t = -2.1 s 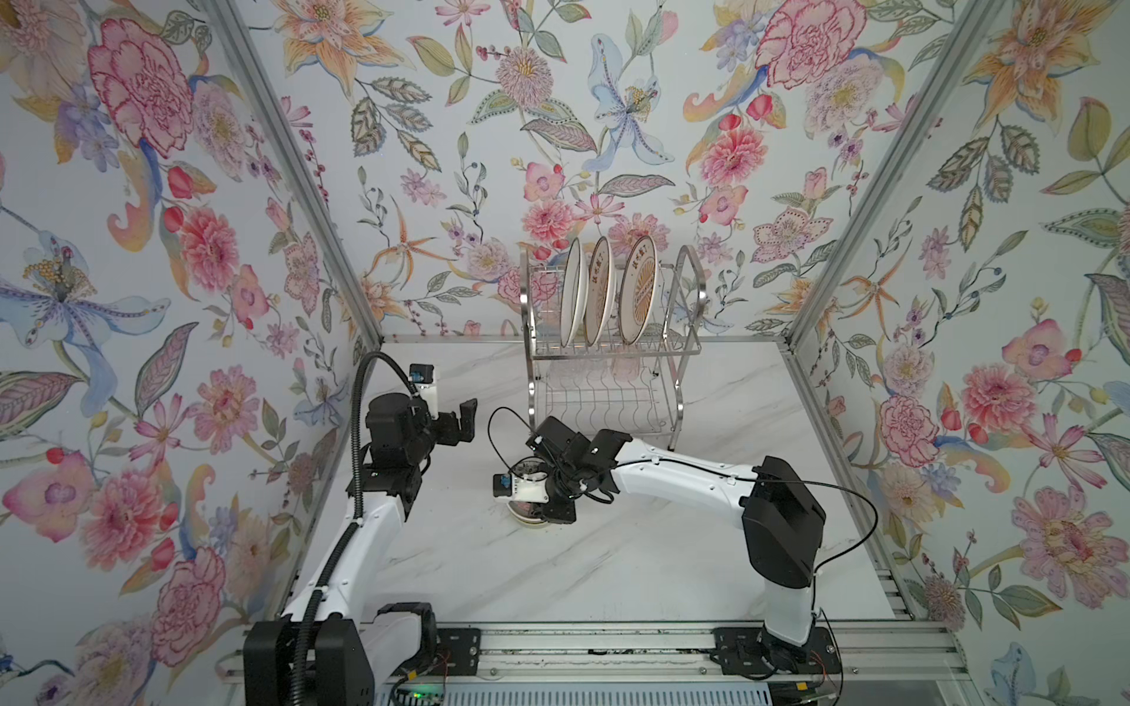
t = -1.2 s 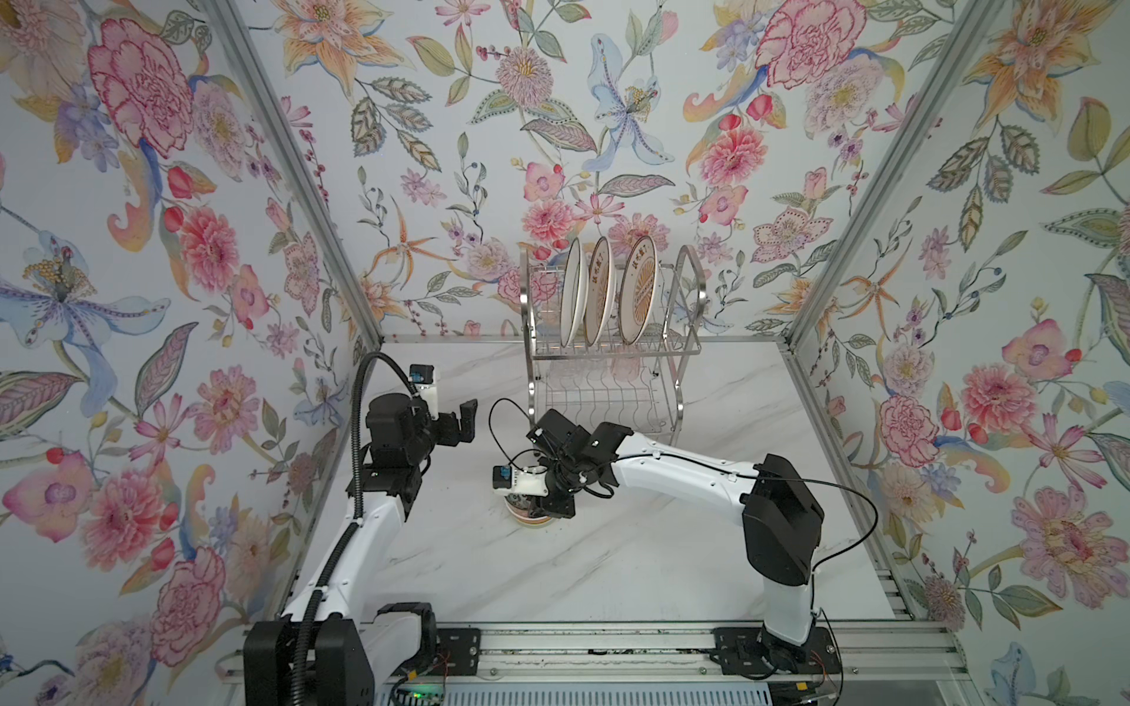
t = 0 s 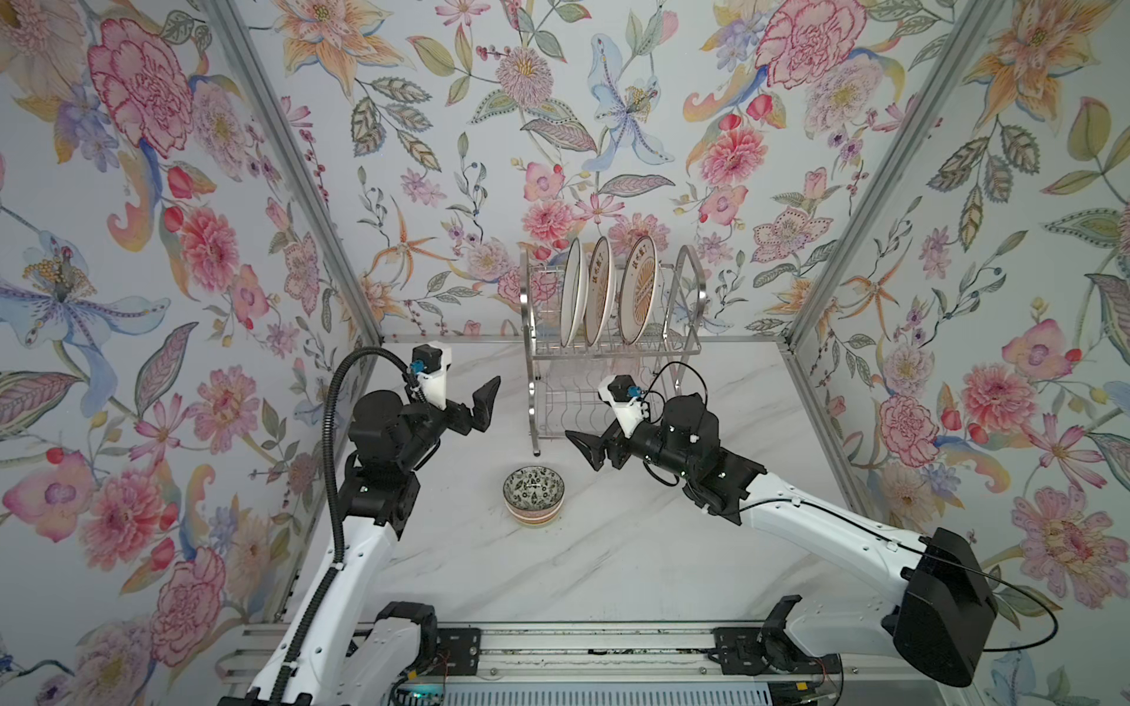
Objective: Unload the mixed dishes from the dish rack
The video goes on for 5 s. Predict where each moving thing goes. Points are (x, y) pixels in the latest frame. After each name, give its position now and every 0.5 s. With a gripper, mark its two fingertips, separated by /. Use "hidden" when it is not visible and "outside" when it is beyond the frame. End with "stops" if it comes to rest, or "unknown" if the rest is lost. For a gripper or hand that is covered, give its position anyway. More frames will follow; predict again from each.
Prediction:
white plate with black rim: (572, 291) (572, 291) (572, 291) (572, 291) (572, 291) (572, 291) (573, 289) (575, 286) (573, 269) (561, 241) (546, 300)
robot's left gripper: (452, 361)/(499, 379) (520, 334)/(563, 363) (551, 306)/(586, 327) (568, 296)/(590, 308) (573, 304)/(588, 312) (578, 307)/(588, 312) (578, 310)/(582, 312) (578, 308)/(583, 310) (577, 296)/(582, 298) (563, 267)/(568, 270) (544, 346)/(548, 351)
robot's right gripper: (567, 432)/(598, 397) (608, 404)/(647, 378) (629, 398)/(671, 375) (646, 386)/(689, 367) stops

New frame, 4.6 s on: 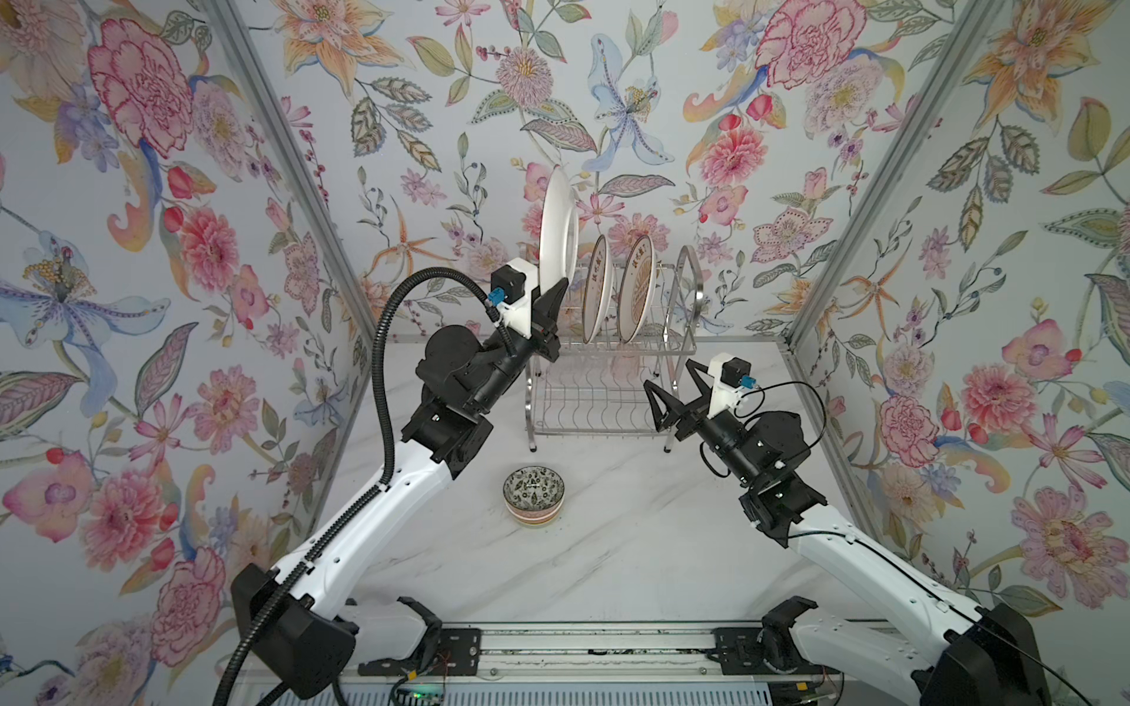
white plate with black rim: (558, 235) (543, 317) (550, 400) (569, 443) (594, 462) (609, 466) (611, 465) (621, 459) (646, 448) (647, 483) (635, 496)
robot's left gripper: (562, 278)/(567, 281) (534, 363)/(539, 367) (535, 438)/(538, 443) (557, 480)/(559, 485) (579, 490)/(579, 495) (598, 490)/(597, 494) (597, 492)/(596, 496) (603, 475)/(599, 498) (580, 451)/(595, 500) (539, 419)/(577, 465) (525, 403)/(569, 441)
robot's right gripper: (647, 382)/(686, 363) (658, 380)/(695, 370) (675, 395)/(705, 400) (676, 410)/(699, 426) (656, 420)/(678, 437) (646, 442)/(662, 456) (643, 453)/(647, 456) (650, 452)/(652, 453) (683, 442)/(685, 443) (682, 472)/(684, 473) (665, 487)/(666, 487)

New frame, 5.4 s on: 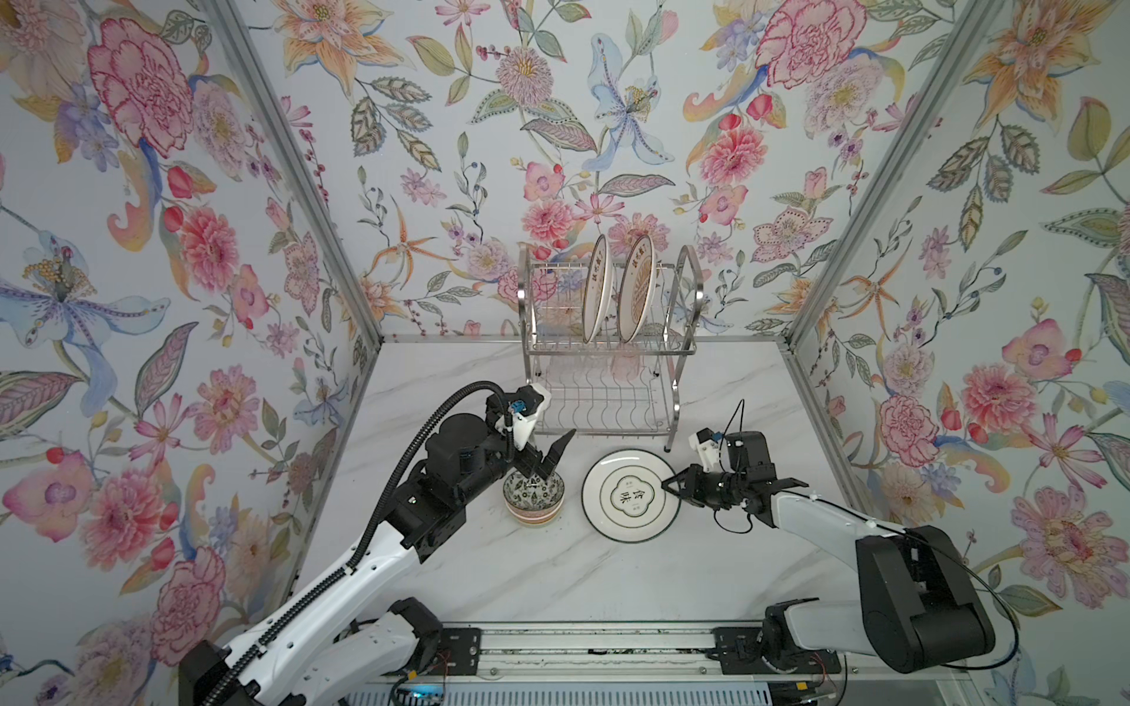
orange sunburst plate: (597, 289) (597, 289) (597, 289) (597, 289) (597, 289) (597, 289) (597, 289) (596, 287) (595, 282) (593, 277) (593, 266)
robot's left gripper: (531, 394)/(572, 430) (536, 385)/(578, 421) (540, 380)/(582, 415) (556, 332)/(601, 367) (580, 290)/(615, 314) (585, 291)/(613, 304) (592, 287)/(609, 293) (596, 291)/(608, 295) (592, 286)/(601, 288) stops
robot's right gripper: (662, 485)/(664, 486) (664, 490)/(666, 491) (663, 495)/(671, 500) (667, 483)/(691, 496) (672, 447)/(711, 443) (670, 429)/(712, 418) (669, 421)/(711, 407) stops

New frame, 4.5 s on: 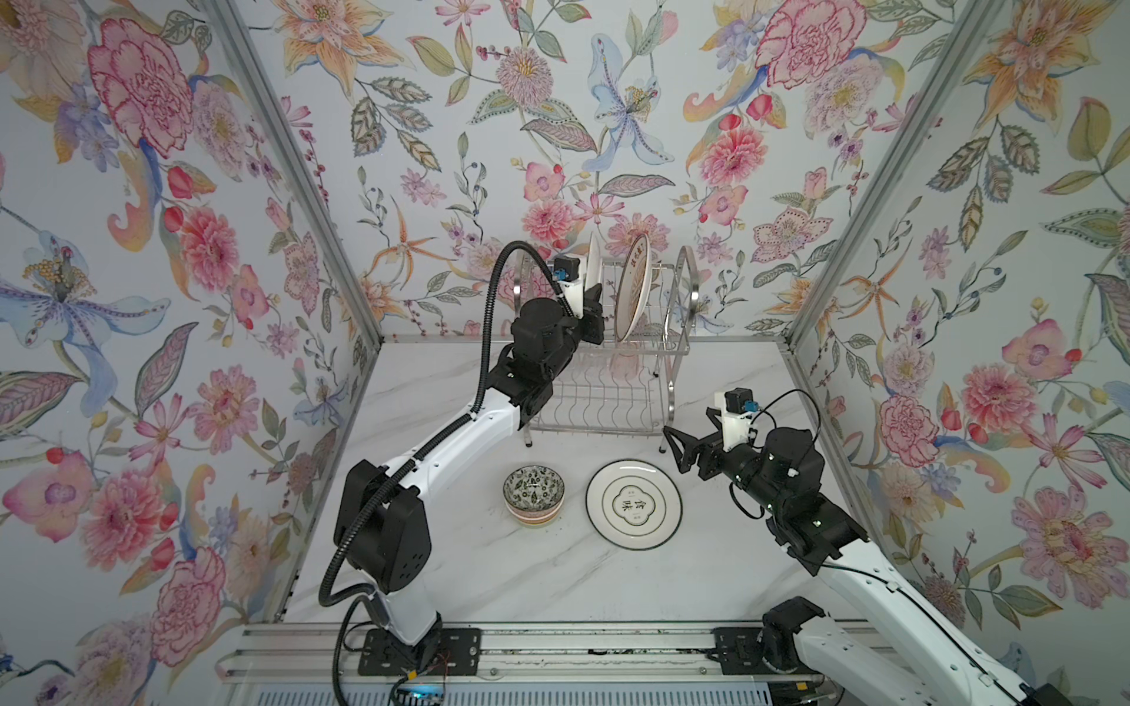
orange sunburst plate: (593, 277) (593, 266) (592, 256) (588, 266) (574, 360) (573, 420) (586, 443) (600, 441) (606, 445) (615, 441) (625, 438)
robot's left gripper: (593, 284)/(598, 285) (596, 284)/(600, 285) (603, 262)/(608, 263) (591, 292)/(596, 297) (572, 395)/(576, 400) (575, 449)/(577, 455) (595, 474)/(595, 479) (609, 472)/(609, 476) (612, 476)/(612, 481) (615, 473)/(615, 477) (620, 443)/(619, 478)
robot's right gripper: (665, 428)/(706, 412) (666, 427)/(705, 412) (667, 424)/(705, 410) (670, 418)/(708, 408) (691, 404)/(725, 412) (686, 413)/(707, 430) (655, 427)/(675, 441) (639, 439)/(659, 450) (644, 447)/(652, 452) (649, 441)/(651, 442) (667, 439)/(669, 440)

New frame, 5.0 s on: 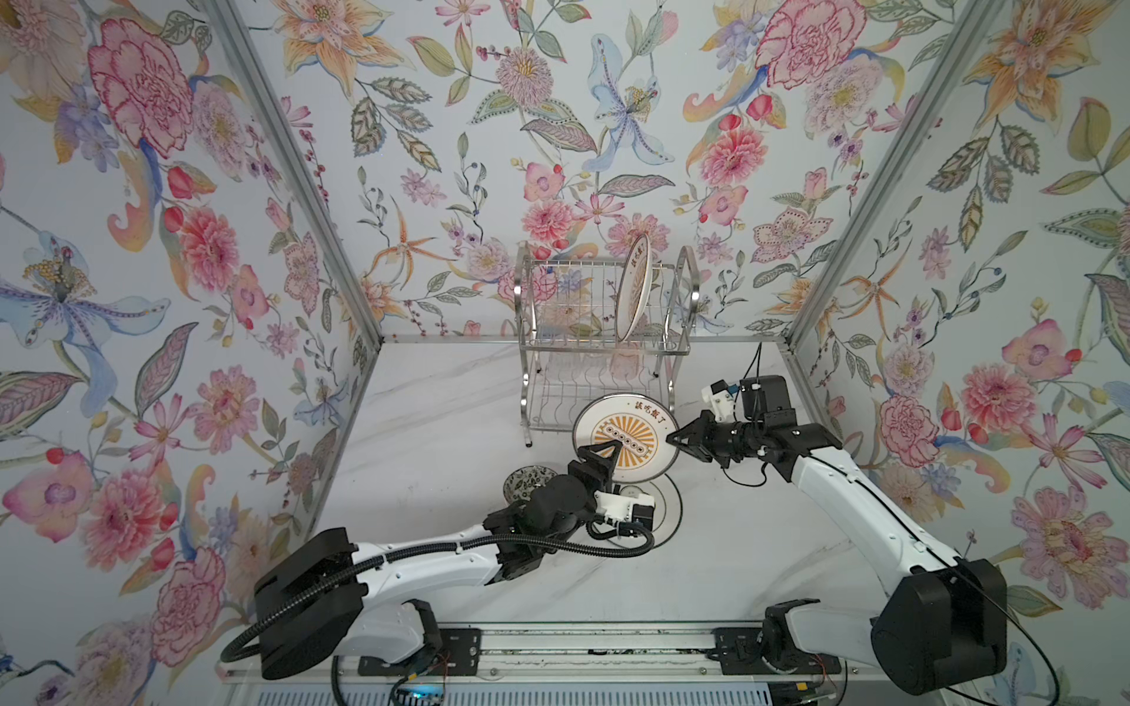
orange sunburst plate: (625, 438) (647, 454) (655, 470) (642, 484) (636, 494) (636, 497) stops
robot's left gripper: (620, 443)/(619, 478) (592, 425)/(611, 470) (542, 409)/(578, 453) (545, 417)/(578, 460) (555, 417)/(584, 461) (560, 417)/(588, 462) (561, 413)/(589, 458) (563, 396)/(593, 442) (559, 372)/(596, 415) (570, 325)/(611, 364) (617, 296)/(648, 323)
robot's right gripper: (667, 439)/(669, 440) (697, 443)/(698, 445) (696, 474)/(697, 475) (680, 481)/(681, 482) (674, 491)/(675, 491) (671, 492)/(675, 494) (671, 490)/(683, 495) (667, 484)/(687, 490) (661, 469)/(696, 478) (674, 433)/(714, 429) (683, 421)/(727, 404)

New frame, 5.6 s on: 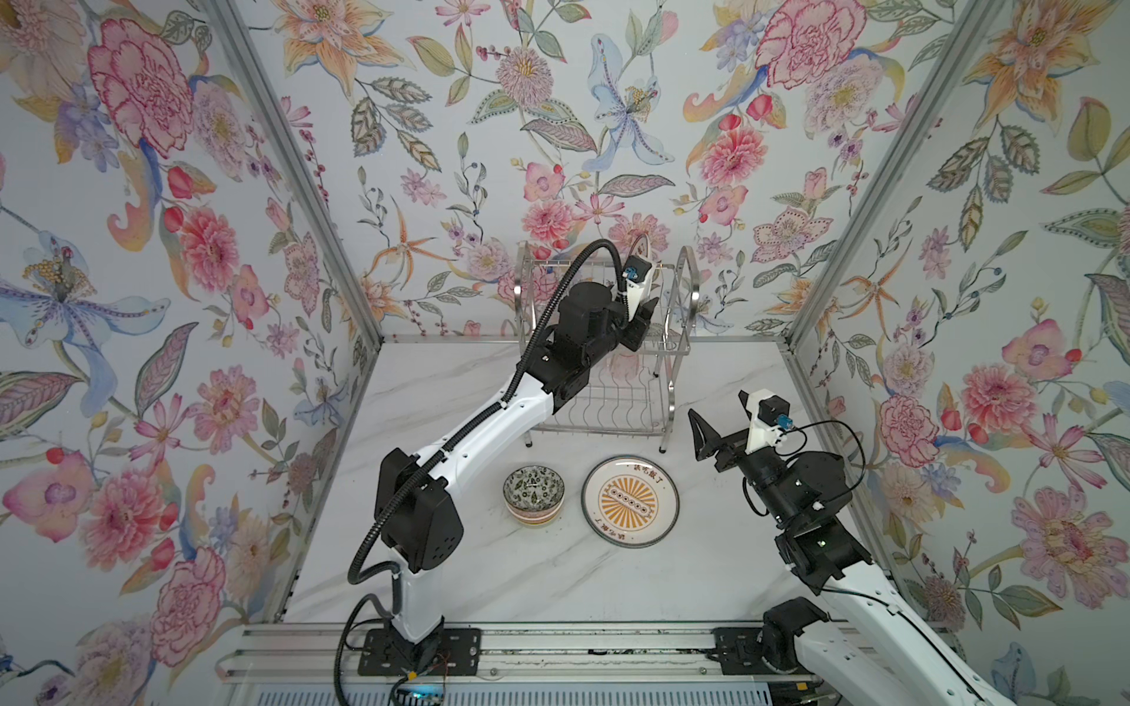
orange sunburst plate: (634, 288) (634, 288) (636, 287) (639, 285) (642, 277) (648, 263) (615, 277) (602, 314) (601, 367) (600, 420) (605, 440)
robot's left gripper: (637, 288)/(657, 300) (643, 298)/(654, 304) (643, 297)/(648, 299) (641, 296)/(646, 298) (646, 293)/(651, 295) (652, 278)/(657, 280) (615, 287)/(620, 290) (574, 389)/(578, 394) (569, 451)/(571, 456) (589, 468)/(589, 472) (600, 469)/(599, 473)
robot's right gripper: (691, 410)/(739, 394) (698, 407)/(745, 392) (700, 407)/(747, 393) (699, 406)/(745, 392) (696, 406)/(742, 391) (692, 406)/(736, 391) (697, 390)/(736, 382) (704, 392)/(727, 404) (684, 413)/(700, 429) (649, 421)/(667, 434) (640, 435)/(650, 442)

